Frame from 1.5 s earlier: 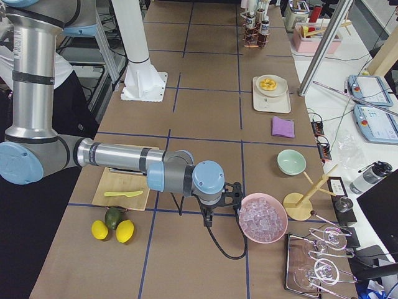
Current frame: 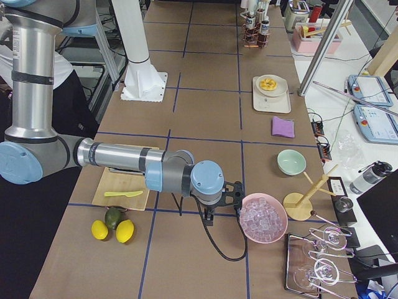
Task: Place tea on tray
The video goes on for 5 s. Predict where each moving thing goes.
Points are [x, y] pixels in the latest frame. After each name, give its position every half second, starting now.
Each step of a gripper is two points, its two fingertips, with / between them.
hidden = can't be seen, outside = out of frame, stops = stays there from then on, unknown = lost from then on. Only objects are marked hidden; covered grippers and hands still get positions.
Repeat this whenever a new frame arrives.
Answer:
robot's left gripper: outside outside outside outside outside/[237, 3] [243, 3]/[244, 8] [246, 7]/[247, 12] [249, 10]/[250, 15] stops
robot's right gripper: [211, 194]/[210, 218] [212, 194]/[211, 217] [212, 193]/[212, 217] [214, 190]/[213, 214] [218, 185]/[218, 208] stops

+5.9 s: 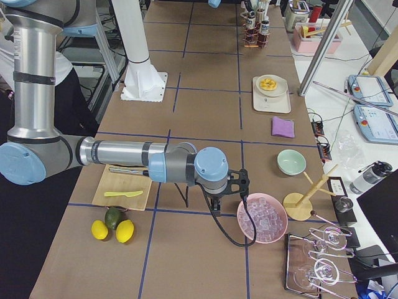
dark tea bottle with white cap: [250, 28] [251, 24] [252, 19] [252, 13] [247, 9] [242, 7] [239, 13] [231, 38] [226, 58] [222, 71] [221, 75]
robot's left gripper: [252, 13]/[252, 15] [253, 9]/[253, 12] [254, 4]/[254, 6] outside outside outside [241, 3]/[242, 5] [232, 24]/[233, 27] [231, 43]/[231, 46] [227, 57]/[227, 60] [225, 61]/[225, 65]

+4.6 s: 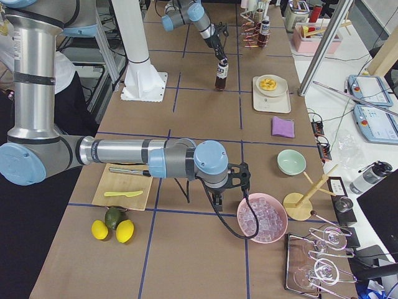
robot's left gripper: [226, 59]/[226, 62] [225, 60]/[225, 65] [224, 55]/[224, 63] [229, 43]/[229, 51] [235, 20]/[233, 28] [230, 9]/[227, 17] [226, 2]/[223, 10] outside/[221, 7] outside/[222, 0] stops
robot's right gripper: [218, 181]/[219, 204] [218, 181]/[219, 204] [218, 180]/[219, 203] [221, 167]/[224, 190] [222, 153]/[227, 174] [236, 121]/[238, 141] [237, 80]/[236, 96] [222, 54]/[221, 66] [216, 49]/[216, 58] [221, 52]/[221, 61] [222, 55]/[222, 64]

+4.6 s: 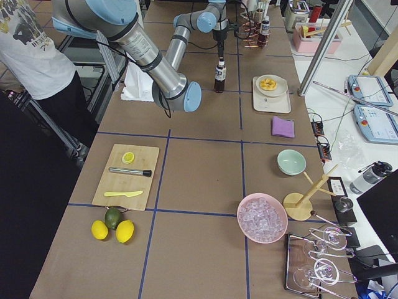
dark tea bottle with white cap: [220, 77] [220, 77] [220, 77] [220, 77] [222, 75] [225, 74] [235, 73] [247, 79] [259, 85] [270, 92] [274, 93]
robot's right gripper: [222, 52]/[222, 62] [222, 56]/[222, 65] [222, 61]/[222, 67] [221, 63]/[221, 68] [221, 62]/[221, 66] [228, 59]/[228, 62] [250, 62]/[251, 66] [272, 70]/[272, 74] [277, 77]/[278, 80] stops

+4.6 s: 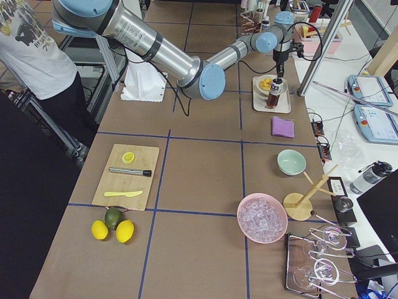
robot's right gripper: [278, 77]/[278, 81] [277, 78]/[278, 81] [277, 76]/[278, 83] [277, 70]/[279, 80] [266, 60]/[268, 72] [242, 82]/[246, 96] [229, 125]/[236, 142] [223, 148]/[228, 168] [221, 167]/[223, 188] [216, 194]/[216, 218] [213, 203]/[213, 227]

